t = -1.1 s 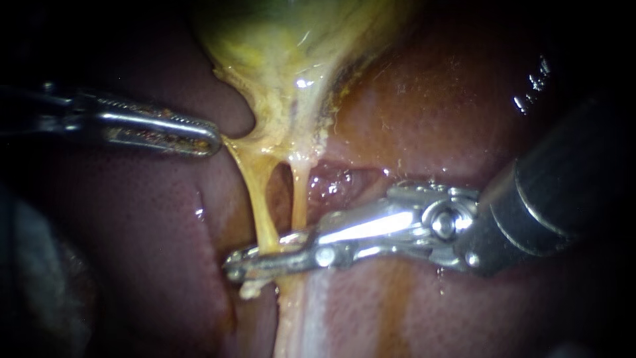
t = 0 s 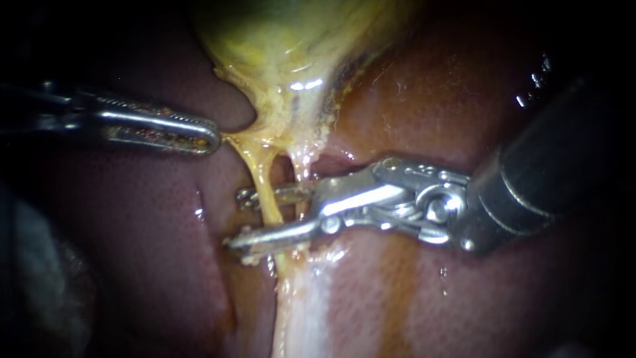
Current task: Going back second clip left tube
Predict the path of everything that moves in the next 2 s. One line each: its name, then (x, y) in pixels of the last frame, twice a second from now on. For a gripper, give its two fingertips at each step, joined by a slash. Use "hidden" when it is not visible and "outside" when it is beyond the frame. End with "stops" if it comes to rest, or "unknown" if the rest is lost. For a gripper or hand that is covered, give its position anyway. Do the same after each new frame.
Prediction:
yellow tissue tube: (268, 206) (268, 206) (268, 206) (268, 206) (282, 211)
left gripper: (220, 134)/(218, 144) (220, 135)/(218, 145) (221, 135)/(219, 145) (222, 135)/(220, 145) (251, 152)/(249, 162)
right gripper: (226, 243)/(238, 197) (282, 241)/(289, 188) (338, 239)/(339, 178) (394, 237)/(390, 169) (394, 238)/(390, 171)

